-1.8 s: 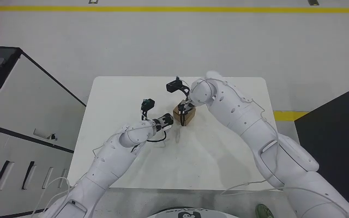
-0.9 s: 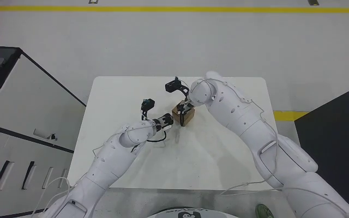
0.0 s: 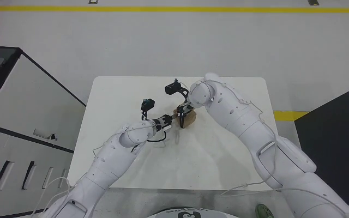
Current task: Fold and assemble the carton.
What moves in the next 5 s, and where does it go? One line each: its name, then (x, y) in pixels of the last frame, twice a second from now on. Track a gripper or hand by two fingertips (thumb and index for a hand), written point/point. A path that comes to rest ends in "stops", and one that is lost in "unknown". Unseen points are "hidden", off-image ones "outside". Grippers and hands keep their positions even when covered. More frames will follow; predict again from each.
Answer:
robot's left gripper: (169, 119)/(177, 115) (162, 122)/(181, 113) (162, 123)/(181, 113) (162, 123)/(181, 113) (162, 120)/(181, 112) (165, 116)/(183, 113) (166, 108)/(183, 118) (170, 106)/(185, 128) (170, 105)/(185, 128) (171, 105)/(186, 129) (175, 103)/(190, 127)
robot's right gripper: (180, 114)/(180, 114) (180, 114)/(180, 114) (181, 110)/(181, 110) (186, 100)/(186, 100) (185, 94)/(200, 98) (195, 87)/(202, 101) stops

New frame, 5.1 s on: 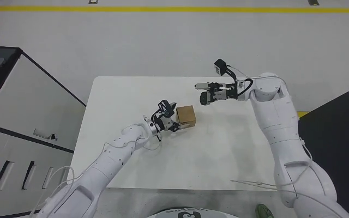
brown cardboard carton: (186, 117) (187, 118) (188, 119) (190, 120) (191, 120) (188, 119) (178, 120) (176, 122) (170, 114) (166, 113) (165, 108)
robot's left gripper: (175, 103)/(190, 127) (175, 106)/(189, 130) (176, 110)/(188, 136) (180, 111)/(190, 132) (182, 114)/(189, 127) (180, 112)/(187, 125) (169, 112)/(174, 128) (167, 113)/(172, 131) (159, 105)/(164, 126) (155, 103)/(159, 126) (151, 96)/(157, 125)

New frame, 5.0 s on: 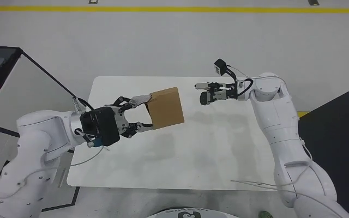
brown cardboard carton: (165, 108) (165, 109) (166, 109) (165, 109) (168, 102) (172, 95) (173, 90) (173, 88) (172, 94) (167, 93) (161, 96)
robot's left gripper: (151, 96)/(157, 125) (151, 97)/(157, 125) (152, 98)/(158, 128) (148, 97)/(155, 130) (155, 86)/(163, 119) (155, 81)/(165, 113) (155, 80)/(167, 112) (154, 78)/(166, 110) (153, 83)/(161, 112) (149, 84)/(146, 103) (145, 85)/(140, 99)

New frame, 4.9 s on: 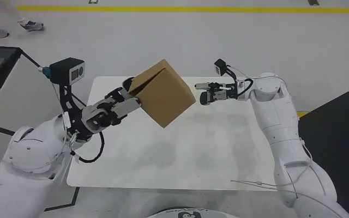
brown cardboard carton: (162, 93) (156, 109) (151, 111) (147, 111) (154, 81) (157, 76) (162, 80) (165, 82) (166, 79) (167, 77) (162, 75)
human hand: outside outside outside (178, 7)/(174, 8) (300, 20)/(306, 20) outside outside outside outside outside outside
robot's left gripper: (145, 86)/(140, 101) (148, 100)/(127, 114) (148, 104)/(119, 115) (146, 104)/(115, 115) (144, 82)/(135, 87) (148, 79)/(138, 81) (145, 77)/(139, 83) (146, 77)/(154, 95) (146, 70)/(162, 101) (151, 72)/(164, 100) (151, 80)/(162, 101)

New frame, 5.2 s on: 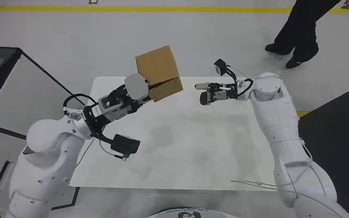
brown cardboard carton: (159, 74) (160, 87) (159, 99) (154, 104) (148, 100) (143, 99) (143, 99) (147, 96) (147, 88) (141, 75) (148, 80)
robot's left gripper: (147, 81)/(156, 93) (150, 97)/(155, 98) (152, 123)/(152, 105) (146, 125)/(148, 103) (138, 124)/(139, 92) (133, 127)/(132, 91) (133, 127)/(132, 91) (140, 121)/(140, 98) (135, 101)/(139, 87) (129, 89)/(141, 89) (135, 88)/(149, 101)

